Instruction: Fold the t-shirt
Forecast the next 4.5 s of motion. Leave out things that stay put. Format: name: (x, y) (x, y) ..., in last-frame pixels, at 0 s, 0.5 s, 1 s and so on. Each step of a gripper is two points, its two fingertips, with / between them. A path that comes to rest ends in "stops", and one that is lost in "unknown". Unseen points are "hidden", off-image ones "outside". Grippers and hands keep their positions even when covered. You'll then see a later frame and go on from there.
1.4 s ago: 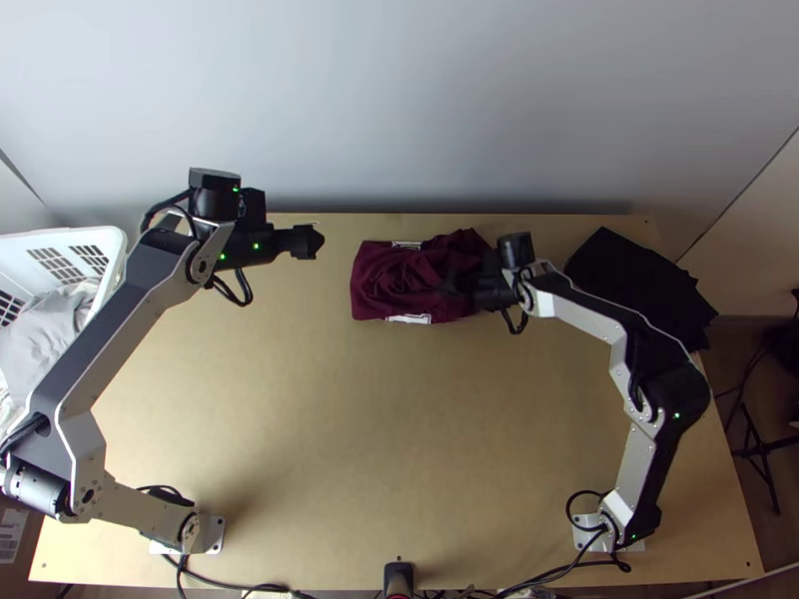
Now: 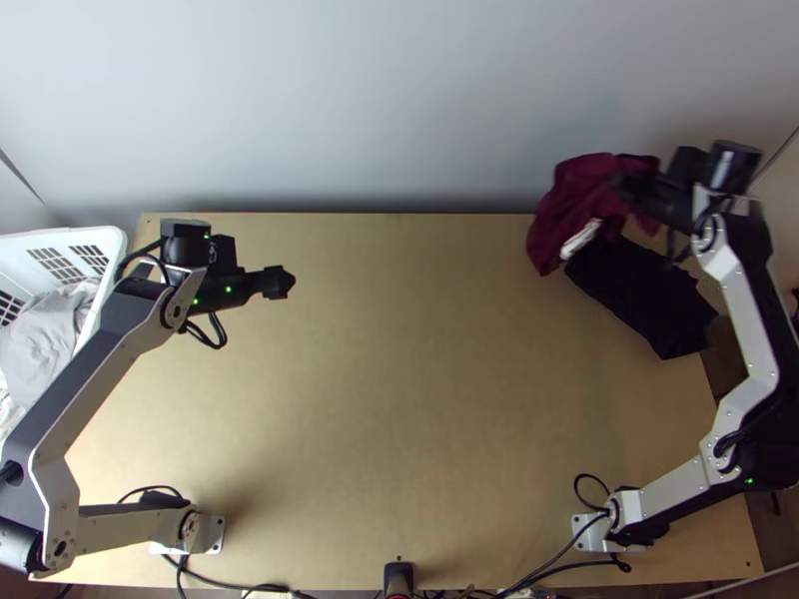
maroon t-shirt: (588, 206) (611, 236) (634, 266) (644, 279) stops
robot's left gripper: (257, 283)/(295, 279) (260, 287)/(297, 283) (267, 289)/(304, 285) (253, 299)/(290, 293) (223, 306)/(259, 296) (191, 327)/(227, 316) (163, 330)/(203, 326) (149, 341)/(194, 343) (158, 356)/(202, 357) (173, 368)/(214, 367)
robot's right gripper: (607, 176)/(610, 178) (684, 231)/(687, 233) (679, 297)/(681, 299) (678, 301)/(695, 313) (685, 291)/(720, 309) (626, 307)/(666, 312) (606, 321)/(656, 316) (604, 332)/(658, 326) (594, 352)/(644, 347) (588, 363)/(635, 364)

